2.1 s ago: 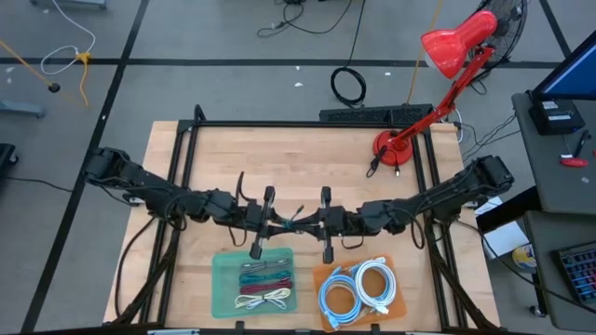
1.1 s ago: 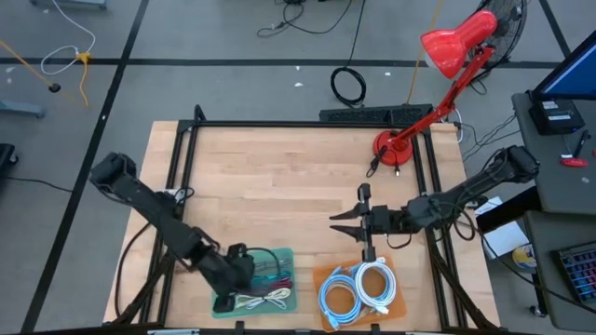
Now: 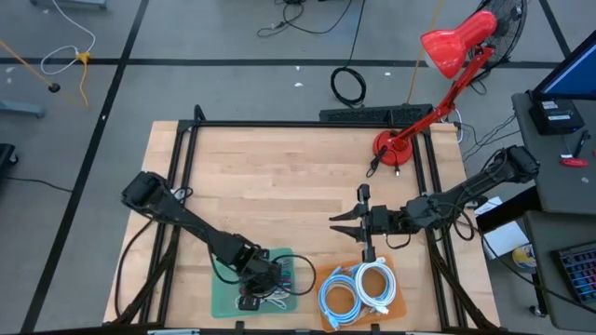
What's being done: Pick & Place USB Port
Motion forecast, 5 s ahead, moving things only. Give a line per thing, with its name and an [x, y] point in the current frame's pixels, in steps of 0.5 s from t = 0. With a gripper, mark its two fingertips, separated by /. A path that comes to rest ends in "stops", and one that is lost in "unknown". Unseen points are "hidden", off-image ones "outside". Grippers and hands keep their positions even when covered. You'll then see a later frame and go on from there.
robot's left gripper: [264, 290]/[263, 291] [270, 281]/[268, 288] [272, 262]/[270, 273] [272, 225]/[273, 230] [276, 248]/[276, 248] [281, 251]/[281, 252] [277, 257]/[277, 258] stops
robot's right gripper: [330, 226]/[330, 221] [330, 226]/[330, 221] [329, 221]/[329, 215] [334, 185]/[334, 185] [339, 183]/[339, 183] [360, 194]/[360, 194] [369, 202]/[369, 202] [374, 212]/[374, 212] [372, 209]/[372, 209] [371, 197]/[371, 197] [373, 198]/[373, 198]

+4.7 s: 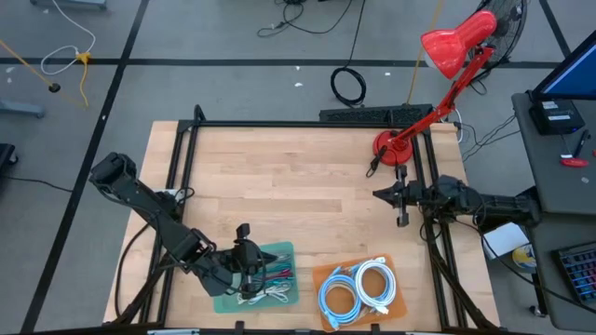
robot's left gripper: [277, 257]/[278, 259] [277, 257]/[277, 259] [277, 258]/[277, 259] [276, 256]/[276, 257] [262, 249]/[262, 249] [254, 212]/[254, 212] [256, 197]/[256, 197] [253, 201]/[253, 201] [244, 199]/[244, 199] [233, 198]/[233, 198] [232, 197]/[232, 197]

